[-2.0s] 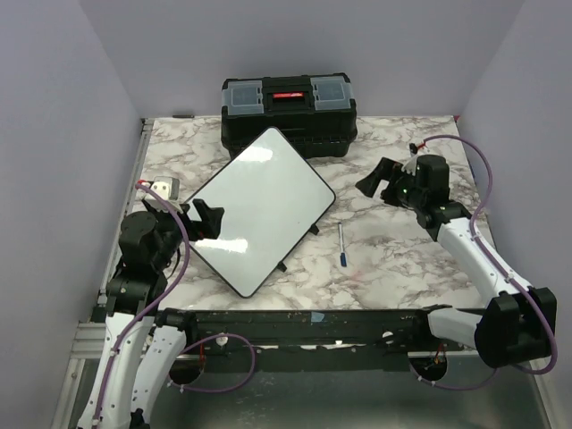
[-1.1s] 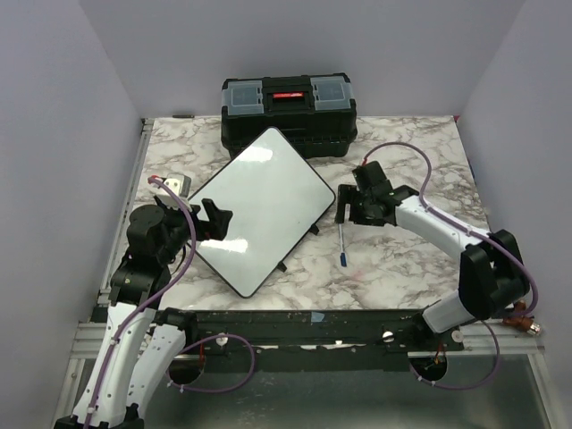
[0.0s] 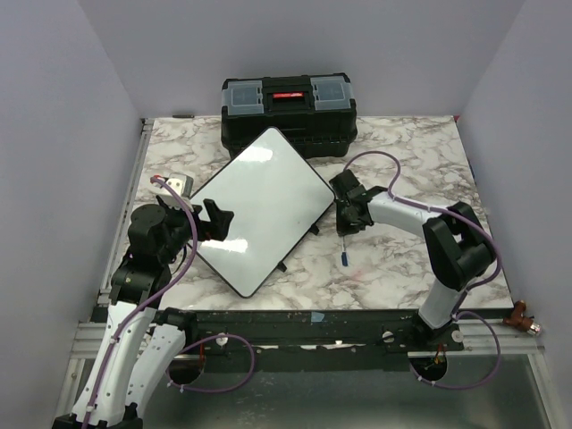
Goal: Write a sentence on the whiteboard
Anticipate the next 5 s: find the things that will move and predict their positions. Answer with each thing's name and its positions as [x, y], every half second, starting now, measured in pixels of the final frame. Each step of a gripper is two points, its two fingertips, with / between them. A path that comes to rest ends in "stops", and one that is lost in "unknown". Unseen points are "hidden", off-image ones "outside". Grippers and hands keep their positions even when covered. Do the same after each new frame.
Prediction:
white marker pen: [343, 243] [343, 227] [341, 207] [343, 187] [342, 178] [339, 177] [336, 178] [335, 179] [334, 180] [333, 180] [323, 181]
blue marker cap: [344, 259] [340, 243] [332, 223] [328, 202] [326, 192] [323, 191] hidden hidden hidden hidden hidden
robot's left gripper: [204, 207]/[233, 212] [223, 210]/[249, 218] [265, 206]/[284, 214] [297, 191]/[312, 199] [309, 186]/[320, 193] [317, 187]/[324, 191] [321, 190]/[325, 192] [321, 190]/[325, 192] [321, 189]/[325, 190] [320, 190]/[321, 190] [317, 190]/[318, 190]
robot's right gripper: [342, 233]/[342, 233] [346, 216]/[347, 216] [347, 195]/[347, 195] [352, 178]/[352, 178] [352, 169]/[352, 169] [347, 169]/[347, 169] [343, 170]/[344, 170] [341, 172]/[341, 172] [341, 173]/[341, 173] [340, 174]/[341, 175] [332, 169]/[342, 183]

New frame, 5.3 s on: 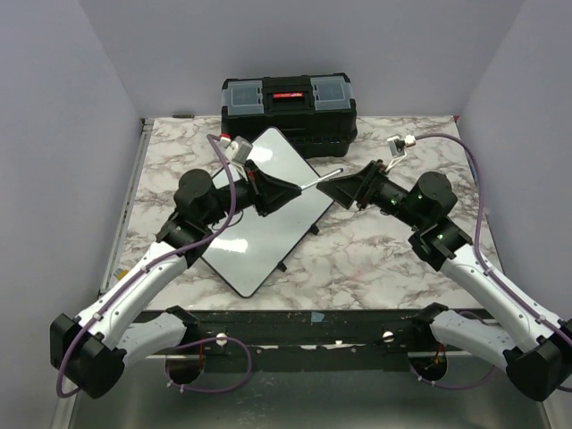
white marker pen: [317, 181] [315, 199] [317, 206] [317, 205] [316, 203] [315, 202] [314, 203] [313, 204] [312, 207] stops
robot's left gripper: [300, 189]/[301, 190] [292, 203]/[292, 205] [295, 206]/[295, 208] [295, 207]/[296, 208] [295, 205]/[295, 207] [294, 205]/[295, 206] [294, 205]/[294, 206] [293, 205]/[293, 206] [292, 207]/[293, 208] [291, 210]/[292, 212] [282, 206]/[282, 207]
robot's right gripper: [319, 184]/[328, 181] [316, 216]/[314, 197] [315, 219]/[310, 203] [310, 211]/[306, 199] [307, 208]/[304, 199] [305, 206]/[303, 201] [303, 207]/[302, 203] [302, 205]/[301, 203] [301, 206]/[300, 205] [303, 210]/[303, 209] [311, 209]/[311, 207]

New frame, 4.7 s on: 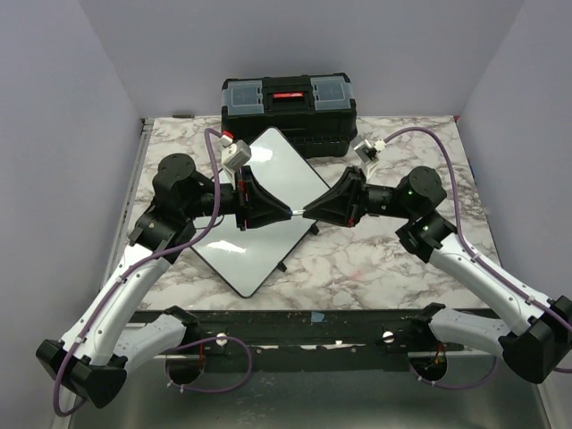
white marker pen: [313, 211] [316, 208] [329, 183] [364, 159] [367, 165] [366, 165] [366, 165] [367, 162] [360, 151] [351, 160] [348, 162]
blue marker cap: hidden hidden hidden hidden hidden [346, 251] [356, 261] stops
robot's left gripper: [289, 210]/[290, 211] [272, 201]/[273, 202] [283, 210]/[284, 211] [328, 227]/[329, 228] [348, 232]/[349, 234] [346, 232]/[351, 237] [337, 220]/[356, 236] [301, 196]/[327, 213] [212, 173]/[243, 174] [180, 182]/[209, 171] [198, 191]/[223, 181]
robot's right gripper: [304, 210]/[304, 208] [316, 206]/[316, 205] [328, 178]/[329, 178] [361, 156]/[363, 156] [363, 161]/[365, 161] [363, 161]/[365, 162] [363, 161]/[365, 162] [364, 156]/[366, 157] [356, 147]/[358, 147] [345, 156]/[347, 156] [342, 158]/[344, 159]

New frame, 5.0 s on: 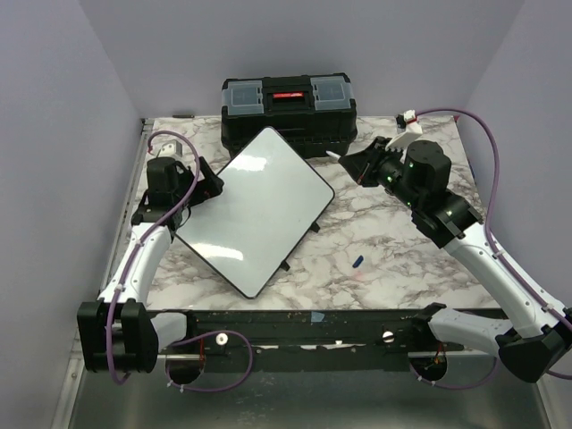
black-framed whiteboard: [256, 212] [258, 215] [284, 221] [294, 217] stops
white marker pen: [348, 162] [348, 164] [349, 165] [353, 167] [352, 168] [349, 171] [341, 175] [332, 183] [308, 205] [295, 211] [281, 212]
robot's left gripper: [197, 191]/[223, 181] [229, 194]/[250, 189] [262, 190]/[280, 188] [277, 174]/[298, 177] [260, 175]/[277, 178] [264, 183]/[276, 185] [267, 185]/[273, 186] [271, 185]/[272, 185] stops
robot's right gripper: [342, 158]/[344, 159] [341, 161]/[343, 161] [343, 162]/[345, 162] [348, 163]/[349, 163] [347, 164]/[349, 164] [342, 167]/[344, 167] [335, 172]/[337, 172] [326, 180]/[328, 180] [302, 202]/[303, 201] [284, 214]/[286, 213] [273, 209]/[275, 208]

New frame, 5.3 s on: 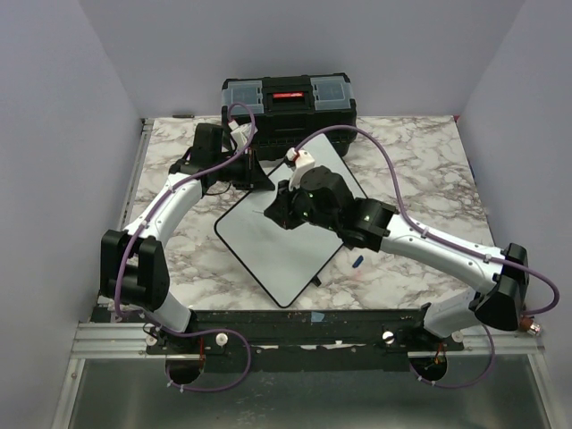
white marker pen: [273, 214] [259, 221] [256, 224] [259, 231] [263, 238] [262, 236] [259, 230] [257, 225] [256, 223] [258, 225] [264, 219]
robot's right gripper: [266, 211]/[268, 211] [254, 220]/[256, 218] [248, 226]/[250, 225] [248, 226]/[250, 225] [256, 238]/[258, 237] [257, 239]/[258, 238] [247, 224]/[249, 223] [248, 221]/[250, 220] [252, 219]/[254, 218] [252, 225]/[254, 224] [255, 227]/[256, 226]

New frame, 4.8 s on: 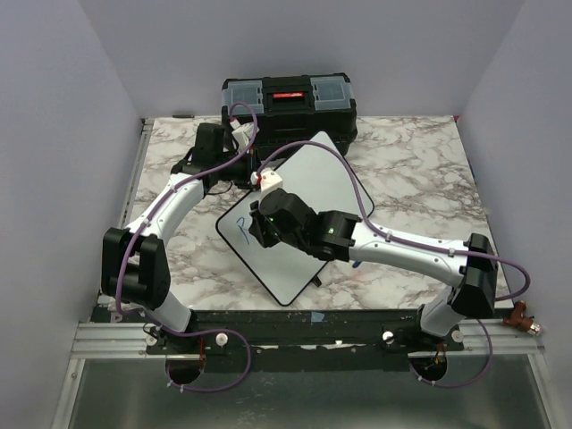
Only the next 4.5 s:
white marker pen: [259, 228] [272, 208] [284, 211] [292, 219] [285, 220] [281, 222] [271, 219] [270, 220] [272, 222] [273, 224]
robot's right gripper: [252, 229]/[254, 228] [264, 201]/[266, 200] [281, 207]/[283, 206] [286, 213]/[288, 212] [279, 212]/[281, 211] [275, 221]/[276, 219] [264, 216]/[266, 215] [261, 220]/[263, 219] [262, 223]/[264, 222] [267, 222]/[269, 221]

